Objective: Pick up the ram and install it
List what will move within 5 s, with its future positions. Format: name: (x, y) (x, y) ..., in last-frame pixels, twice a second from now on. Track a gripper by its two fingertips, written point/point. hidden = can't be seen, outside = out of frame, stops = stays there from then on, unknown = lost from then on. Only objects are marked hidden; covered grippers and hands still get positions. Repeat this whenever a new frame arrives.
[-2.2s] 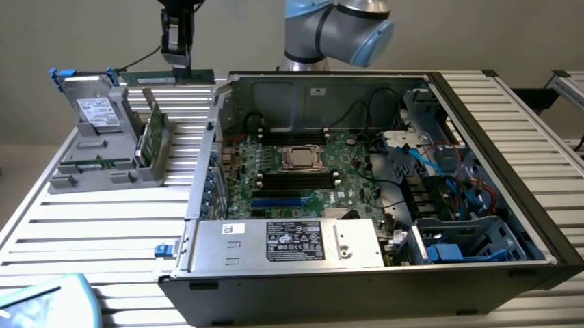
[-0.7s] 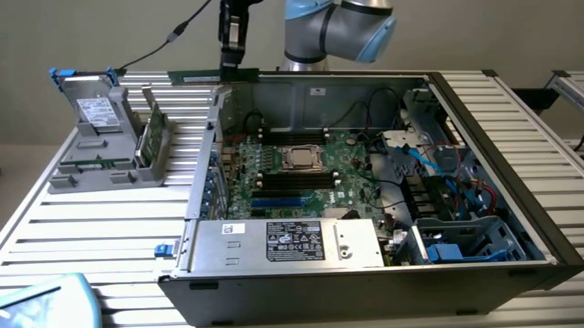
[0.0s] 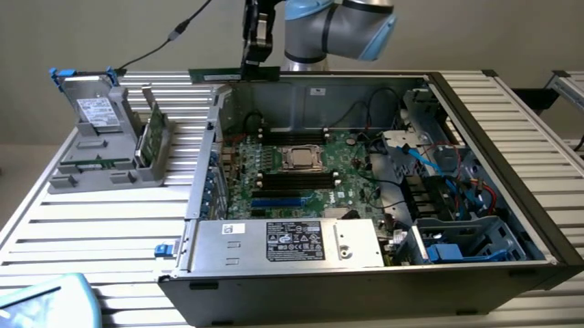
green RAM stick: (235, 75) (243, 74) (248, 74) (255, 74) (272, 76) (287, 78) (294, 80) (298, 84) (301, 87) (302, 90) (303, 92)
gripper: (252, 71)/(252, 72) (258, 70)/(259, 71) (261, 69)/(261, 71) (273, 70)/(273, 71) (289, 72)/(289, 73) (303, 74)/(303, 75) (312, 77)/(312, 78) (316, 80)/(317, 81) (317, 82)/(317, 84) (318, 85)/(318, 86) (319, 88)/(319, 90)

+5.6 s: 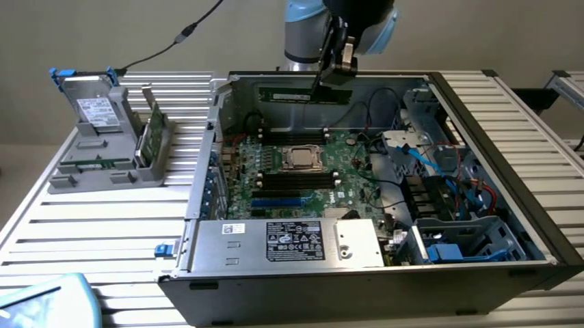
green RAM stick: (305, 96) (305, 101) (305, 106) (305, 111) (306, 116) (305, 119) (305, 123) (305, 127) stops
gripper: (320, 93)/(320, 94) (320, 98)/(320, 99) (320, 103)/(320, 104) (320, 108)/(320, 109) (320, 113)/(320, 114) (320, 117)/(320, 119) (320, 122)/(320, 123) stops

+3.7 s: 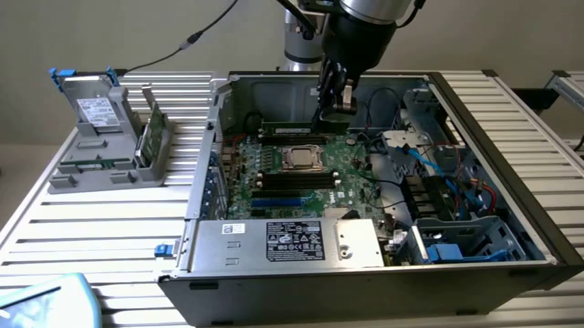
green RAM stick: (305, 128) (305, 128) (305, 128) (305, 130) (304, 134) (304, 138) (304, 143) (303, 147) (303, 151) (302, 154) (302, 158)
gripper: (319, 125)/(320, 127) (319, 125)/(320, 127) (319, 125)/(320, 127) (319, 127)/(319, 128) (319, 131)/(319, 132) (318, 135)/(318, 136) (317, 139)/(318, 141) (317, 144)/(317, 145) (316, 147)/(316, 149) (316, 151)/(316, 153) (315, 155)/(315, 156)

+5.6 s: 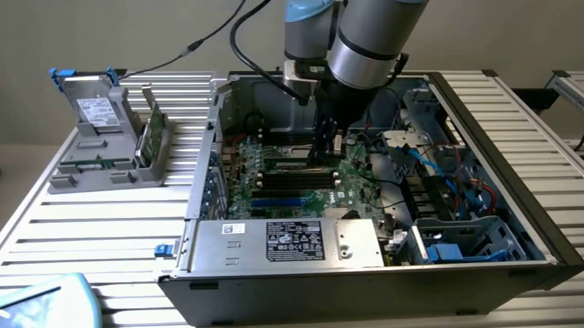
green RAM stick: (301, 163) (300, 167) (300, 170) (299, 173) stops
gripper: (315, 160)/(315, 161) (314, 163)/(314, 164) (314, 167)/(314, 168) (313, 170)/(313, 171) (313, 171)/(313, 173) stops

